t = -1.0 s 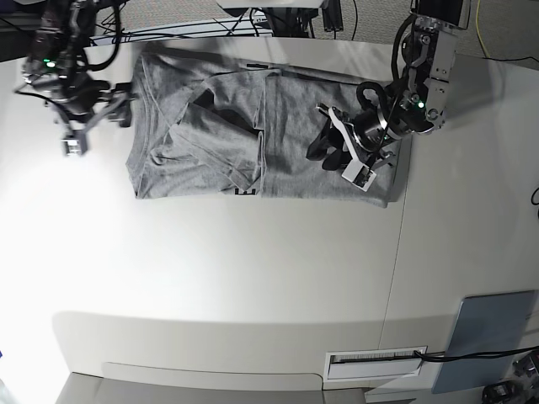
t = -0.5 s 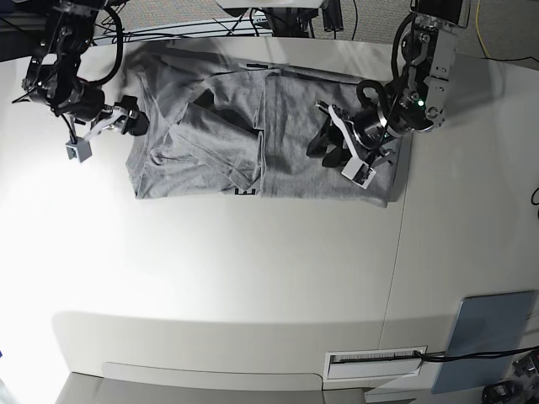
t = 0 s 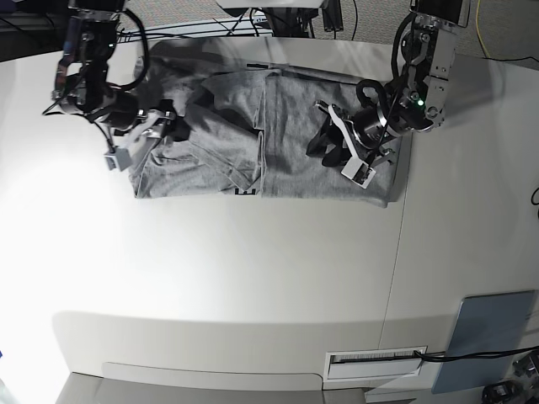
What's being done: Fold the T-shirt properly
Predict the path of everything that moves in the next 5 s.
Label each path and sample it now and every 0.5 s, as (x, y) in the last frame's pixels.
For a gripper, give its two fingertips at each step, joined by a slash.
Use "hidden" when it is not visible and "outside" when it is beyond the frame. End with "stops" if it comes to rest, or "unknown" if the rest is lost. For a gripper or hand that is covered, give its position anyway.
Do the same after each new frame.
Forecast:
gray printed T-shirt: (265, 132) (257, 134) (215, 141) (260, 144) (281, 147) (282, 146) (283, 145) (283, 145) (288, 147) stops
robot's left gripper: (324, 166)/(310, 157) (324, 165)/(310, 156) (324, 163)/(310, 154) (340, 145)/(326, 136) (340, 142)/(326, 133) (345, 150)/(330, 142) (376, 172)/(363, 166) (273, 126)/(273, 125) (342, 220)/(341, 219) (323, 150)/(322, 150) (323, 83)/(322, 83)
robot's right gripper: (193, 121)/(170, 120) (186, 123)/(184, 122) (134, 143)/(132, 143) (268, 159)/(265, 160) (318, 145)/(310, 149) (366, 130)/(353, 141) (239, 186)/(222, 191) (127, 180)/(111, 179) (130, 167)/(114, 167) (188, 183)/(187, 183) (206, 220)/(205, 221)

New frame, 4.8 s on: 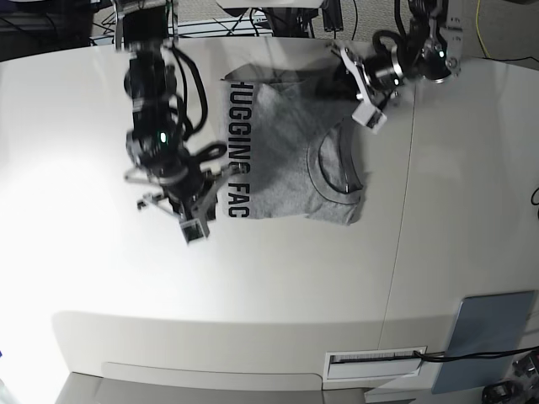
gray printed T-shirt: (291, 149) (291, 149) (283, 162) (288, 176) (288, 176) (288, 176) (301, 190) stops
robot's left gripper: (320, 101)/(319, 100) (344, 97)/(343, 96) (356, 145)/(355, 144) (364, 196)/(363, 196) (374, 160)/(373, 160) (358, 157)/(357, 157) (363, 204)/(362, 203) (383, 197)/(382, 197) (404, 103)/(403, 102) outside outside
robot's right gripper: (212, 206)/(211, 206) (211, 201)/(211, 201) (213, 171)/(212, 171) (220, 128)/(219, 129) (193, 193)/(192, 193) (192, 183)/(192, 183) (236, 162)/(236, 162) (184, 154)/(184, 154) (139, 57)/(139, 57) outside outside

